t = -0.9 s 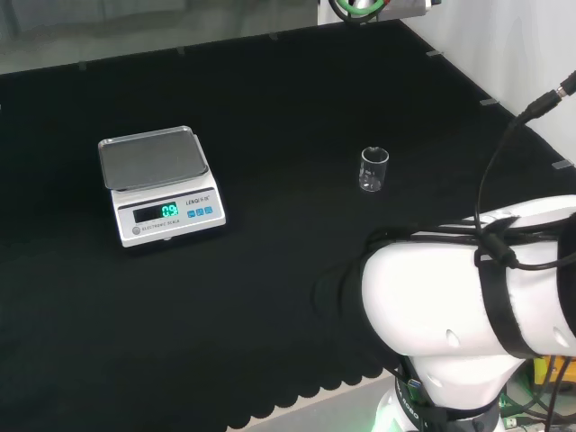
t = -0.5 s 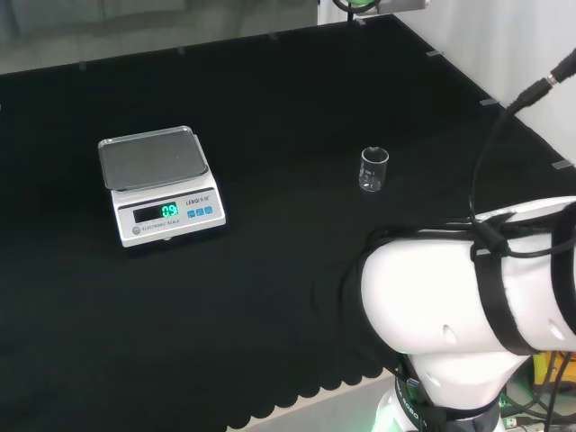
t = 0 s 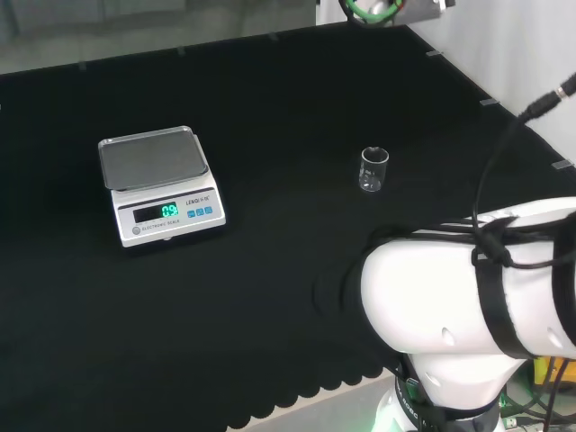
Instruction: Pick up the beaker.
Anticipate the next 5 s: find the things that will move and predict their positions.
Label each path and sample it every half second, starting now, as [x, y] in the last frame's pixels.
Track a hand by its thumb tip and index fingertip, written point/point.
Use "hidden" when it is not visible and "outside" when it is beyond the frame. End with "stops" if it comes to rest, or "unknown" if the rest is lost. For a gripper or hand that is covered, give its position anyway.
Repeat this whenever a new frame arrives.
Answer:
white and black robot hand: outside [316, 8]/[356, 0] [337, 36]/[374, 3] [346, 64]/[381, 19] [339, 94]/[371, 53] [338, 115]/[366, 78] [346, 125]/[371, 90] [351, 134]/[374, 102] [349, 144]/[369, 116] [347, 154]/[365, 131] [346, 160]/[363, 138]

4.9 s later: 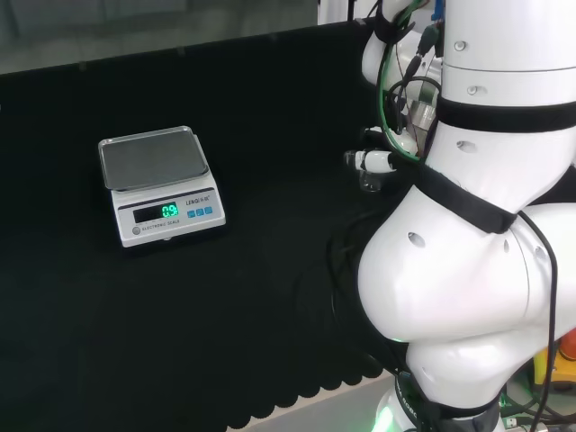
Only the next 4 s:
small clear glass beaker: [373, 169] [373, 169] [374, 172] [377, 170] [380, 168] [372, 129] [352, 106] [322, 93] [293, 81]
white and black robot hand: [347, 158]/[364, 137] [345, 165]/[361, 141] [357, 185]/[368, 155] [360, 186]/[371, 155] [362, 187]/[373, 155] [353, 143]/[361, 112] [331, 119]/[338, 88] [300, 107]/[307, 75] [269, 96]/[277, 62]

